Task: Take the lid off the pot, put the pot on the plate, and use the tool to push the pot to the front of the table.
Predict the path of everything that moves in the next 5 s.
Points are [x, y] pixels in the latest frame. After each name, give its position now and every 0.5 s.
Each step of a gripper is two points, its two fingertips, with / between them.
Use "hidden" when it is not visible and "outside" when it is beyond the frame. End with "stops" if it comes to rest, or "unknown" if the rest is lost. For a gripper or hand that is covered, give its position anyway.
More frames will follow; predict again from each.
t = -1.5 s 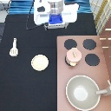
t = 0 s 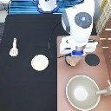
pink pot lid: [74, 55] [74, 55] [74, 55] [74, 55] hidden hidden [72, 41] [69, 41] [71, 43] stops
gripper: [70, 55]/[82, 54] [69, 57]/[81, 56] [70, 56]/[79, 56] [74, 56]/[75, 56] [77, 51]/[78, 51] [76, 42]/[78, 42] [72, 40]/[73, 40] [68, 41]/[69, 40] [72, 43]/[73, 43] [70, 37]/[79, 36] [67, 39]/[80, 38]

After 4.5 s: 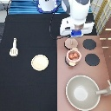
pink pot with toy food: [74, 57] [74, 57] [74, 57] [74, 57] [74, 57] [72, 58] [72, 59] [74, 58] [69, 59] [55, 57] [45, 57]
gripper: [70, 37]/[79, 36] [67, 39]/[80, 38] [65, 43]/[78, 43] [63, 52]/[75, 52] [60, 55]/[72, 55] [61, 55]/[72, 55] [65, 57]/[69, 57] [67, 58]/[69, 58] [59, 57]/[62, 57] [47, 55]/[49, 56] [37, 54]/[39, 55]

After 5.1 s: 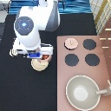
pink pot with toy food: [43, 57] [41, 61] [41, 62] [36, 61] [39, 62] stops
gripper: [35, 55]/[37, 55] [34, 60]/[36, 60] [34, 61]/[36, 61] [28, 60]/[30, 60] [32, 61]/[34, 61] [32, 61]/[34, 61] [30, 60]/[35, 60] [20, 55]/[32, 56] [12, 52]/[25, 52] [9, 46]/[22, 47] [4, 41]/[17, 41]

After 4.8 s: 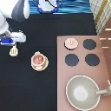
cream slotted spatula: [14, 48] [14, 48] [14, 48] [14, 48] [14, 48] [14, 47] [13, 45] [15, 40] [21, 37] [32, 40] [41, 41]
gripper: [6, 43]/[19, 43] [3, 40]/[15, 40] [6, 40]/[16, 40] [9, 43]/[19, 43] [10, 43]/[20, 43] [12, 43]/[18, 43] [13, 42]/[16, 42] [14, 35]/[17, 35] [21, 33]/[24, 33] [32, 36]/[35, 36] [40, 35]/[43, 35]

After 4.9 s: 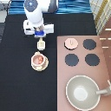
pink pot with toy food: [38, 61] [38, 61] [38, 63] [36, 71] [34, 78] [32, 82] [32, 83] [34, 89] [35, 92] [35, 94] [34, 102]
cream round plate: [40, 63] [40, 63] [39, 65] [37, 73] [36, 80] [34, 84] [34, 85] [36, 91] [37, 94] [37, 96] [36, 104]
cream slotted spatula: [41, 41] [43, 40] [43, 48] [42, 55] [39, 61] [35, 64] [30, 65] [31, 72] [35, 73] [39, 75] [38, 82]
gripper: [40, 36]/[42, 36] [42, 36]/[44, 36] [42, 44]/[44, 44] [40, 49]/[43, 49] [38, 54]/[41, 54] [34, 56]/[36, 56] [29, 57]/[32, 57] [30, 64]/[32, 64] [34, 65]/[36, 65] [38, 67]/[40, 66] [37, 73]/[40, 73]

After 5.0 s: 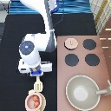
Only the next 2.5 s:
cream slotted spatula: [38, 82] [37, 82] [37, 76] [37, 70] [37, 68] [38, 67]
gripper: [37, 73]/[40, 73] [36, 73]/[39, 73] [35, 69]/[38, 68] [34, 63]/[37, 63] [36, 61]/[39, 61] [38, 59]/[40, 59]

